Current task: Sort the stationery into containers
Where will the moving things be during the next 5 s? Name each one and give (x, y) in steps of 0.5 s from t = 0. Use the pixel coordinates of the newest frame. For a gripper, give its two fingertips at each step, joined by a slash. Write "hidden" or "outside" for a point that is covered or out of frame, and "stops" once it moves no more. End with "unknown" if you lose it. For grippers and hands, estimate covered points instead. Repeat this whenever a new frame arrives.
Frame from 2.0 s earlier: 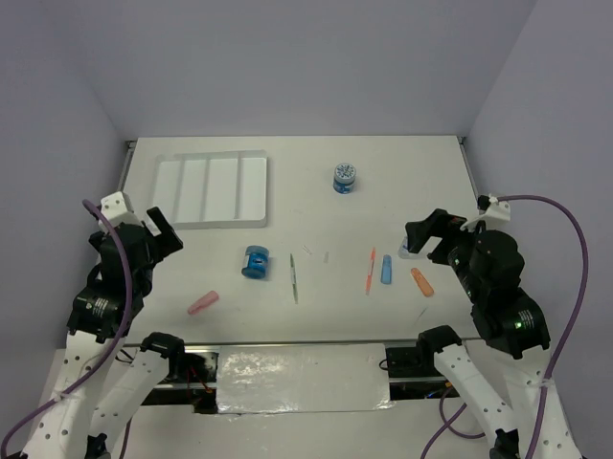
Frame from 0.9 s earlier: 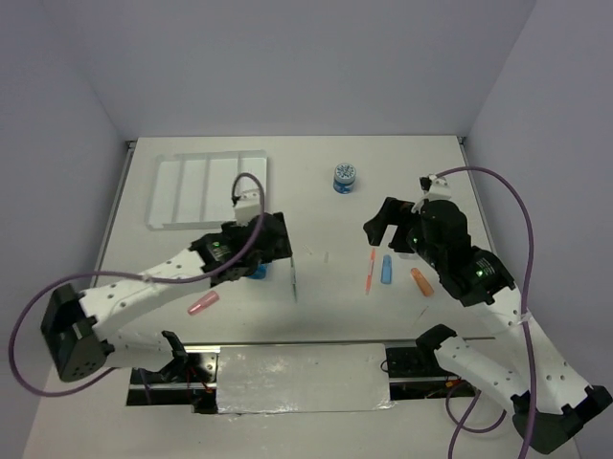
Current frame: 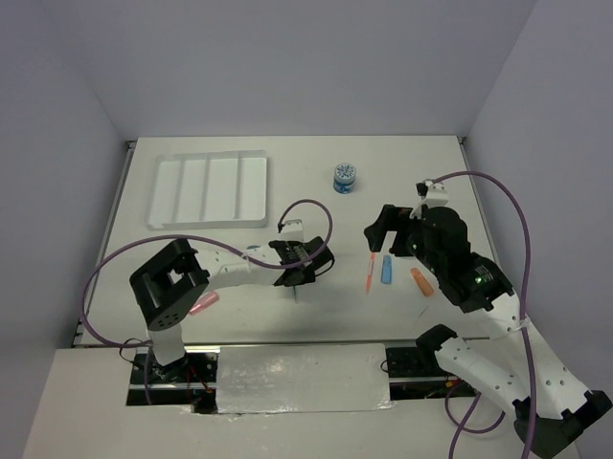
green pen: (293, 278) (293, 278) (287, 280) hidden (223, 256) (227, 257) (225, 256) (233, 259) (279, 275) (291, 274) (289, 272)
clear greenish pen cap: hidden hidden (326, 257) (326, 257) hidden hidden hidden hidden (319, 212) (301, 218) (299, 222)
robot's left gripper: (283, 277)/(303, 275) (290, 279)/(298, 278) (284, 280)/(288, 280) (253, 242)/(257, 243) (221, 259)/(224, 260) (223, 260)/(227, 261) (222, 259)/(226, 260) (233, 262)/(237, 262) (281, 274)/(284, 275) (293, 273)/(294, 275) (289, 271)/(291, 272)
robot's right gripper: (367, 230)/(399, 231) (365, 231)/(397, 232) (358, 229)/(390, 231) (323, 248)/(352, 252) (325, 255)/(339, 257) (325, 254)/(336, 256) (329, 256)/(333, 256) (328, 256)/(328, 256) (318, 210)/(318, 210) (301, 218)/(301, 218) (301, 221)/(301, 221)

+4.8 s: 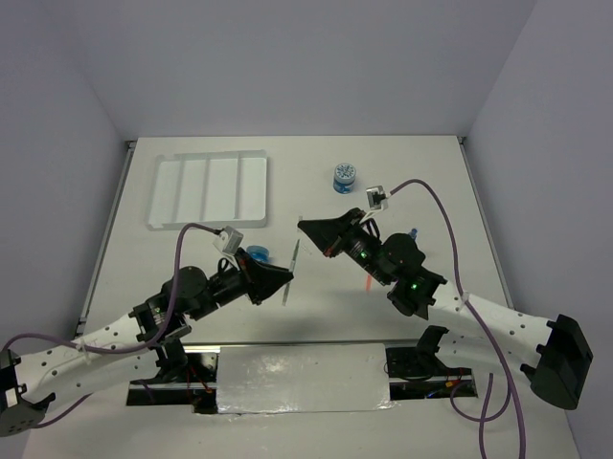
green pen: (290, 273) (287, 271) (285, 270) (285, 270) (285, 269) (284, 268) (283, 267) (284, 263) (287, 259) (290, 255) (293, 254)
clear greenish pen cap: (300, 221) (298, 224) (295, 226) (294, 225) (292, 223) (291, 225) (289, 228) (288, 226) (289, 225) (292, 225) (297, 228)
robot's left gripper: (291, 272)/(293, 274) (286, 270)/(288, 271) (285, 270)/(287, 271) (285, 269)/(287, 270) (285, 269)/(287, 271) (284, 268)/(286, 269) (282, 267)/(284, 268) (284, 261)/(286, 262) (285, 258)/(287, 260) (288, 256)/(290, 257) (292, 254)/(294, 257)
robot's right gripper: (301, 221)/(301, 221) (300, 223)/(300, 223) (297, 225)/(297, 225) (294, 227)/(294, 227) (295, 221)/(295, 221) (292, 226)/(292, 226) (290, 228)/(290, 228) (289, 226)/(289, 226) (290, 226)/(290, 226) (292, 225)/(292, 225) (296, 228)/(297, 228)

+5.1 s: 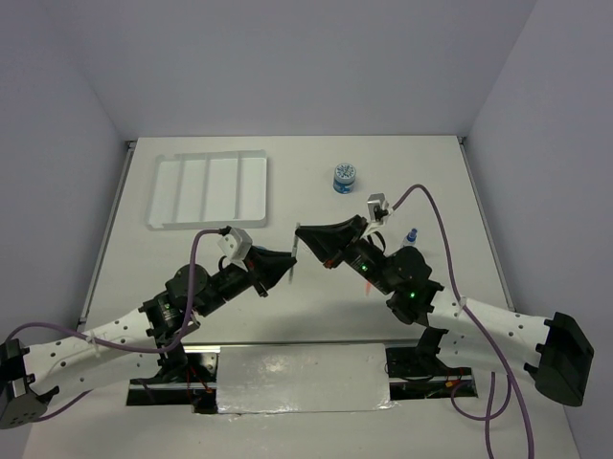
green pen: (294, 254) (295, 251) (296, 251) (293, 252) (295, 254) (296, 255) (294, 255) (288, 258) (282, 255) (282, 240) hidden
clear greenish pen cap: (298, 229) (298, 227) (300, 224) (299, 227) (301, 230) hidden hidden hidden hidden (287, 216) hidden
robot's left gripper: (293, 254)/(295, 256) (294, 252)/(296, 255) (298, 250)/(306, 261) (304, 256)/(306, 259) (304, 260)/(306, 262) (305, 262)/(307, 264) (304, 258)/(306, 260) (295, 261)/(297, 264) (287, 264)/(289, 267) (288, 237)/(290, 239) (260, 171)/(263, 171)
robot's right gripper: (297, 229)/(298, 228) (289, 244)/(294, 239) (291, 244)/(292, 243) (288, 251)/(294, 241) (289, 235)/(299, 222) (294, 227)/(295, 226) (292, 228)/(293, 227) (290, 234)/(292, 233) (284, 238)/(285, 237) (290, 219)/(310, 209) (346, 223)/(369, 214)

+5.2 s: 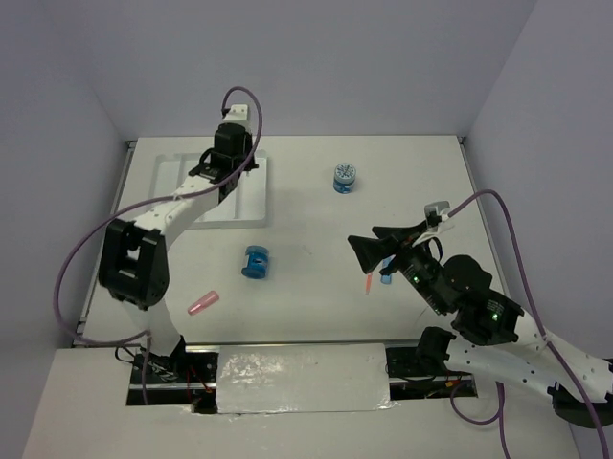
robot's left gripper: (247, 154)/(251, 154) (245, 181)/(253, 182) (238, 181)/(260, 181) (231, 194)/(263, 189) (198, 228)/(232, 224) (188, 247)/(222, 249) (191, 246)/(225, 248) stops
robot's right gripper: (350, 235)/(374, 227) (359, 240)/(383, 233) (352, 241)/(378, 233) (346, 241)/(372, 242) (351, 259)/(373, 261) (313, 265)/(332, 259) (298, 256)/(311, 248) (299, 255)/(308, 248) (304, 252)/(307, 250) (305, 252)/(310, 250) (316, 253)/(320, 252)

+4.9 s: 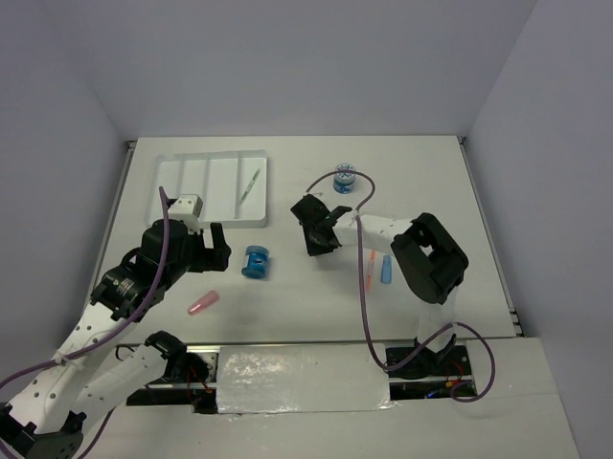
clear pen cap: hidden hidden hidden (312, 253) (314, 255) (300, 244) (297, 238) (293, 240) stops
robot's left gripper: (195, 246)/(229, 249) (195, 246)/(229, 249) (195, 246)/(228, 249) (194, 246)/(228, 249) (195, 245)/(228, 249) (231, 240)/(254, 246) (268, 235)/(279, 249) (287, 243)/(295, 255) (287, 242)/(294, 250) (286, 236)/(292, 243) (287, 235)/(293, 241)
robot's right gripper: (315, 252)/(320, 251) (320, 252)/(320, 252) (329, 253)/(330, 253) (321, 247)/(322, 249) (321, 251)/(322, 252) (306, 239)/(307, 241) (304, 233)/(305, 234) (300, 235)/(300, 236) (295, 234)/(295, 236) stops

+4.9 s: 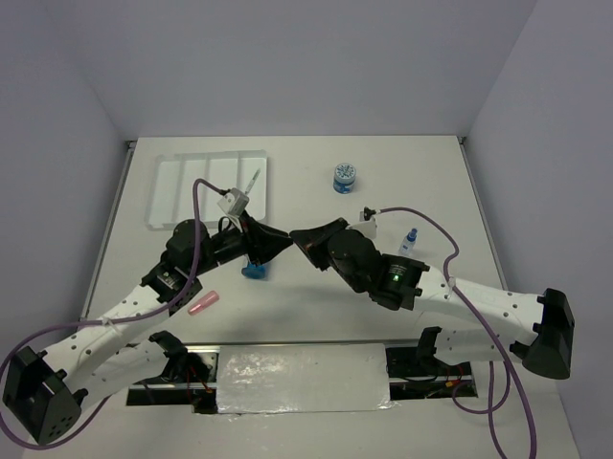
clear pen cap: (289, 237) (289, 235) (287, 235) (289, 238) (290, 255) (285, 283) stops
robot's left gripper: (287, 235)/(293, 240) (288, 237)/(293, 242) (288, 237)/(290, 239) (288, 237)/(290, 239) (290, 255)/(291, 257) (286, 285)/(286, 288) stops
robot's right gripper: (294, 233)/(294, 234) (294, 230)/(295, 231) (291, 230)/(292, 231) (291, 222)/(304, 238) (289, 241)/(304, 228) (295, 280)/(293, 255) (284, 287)/(283, 273) (284, 283)/(284, 273) (286, 283)/(287, 273) (287, 281)/(288, 270) (288, 275)/(289, 263)

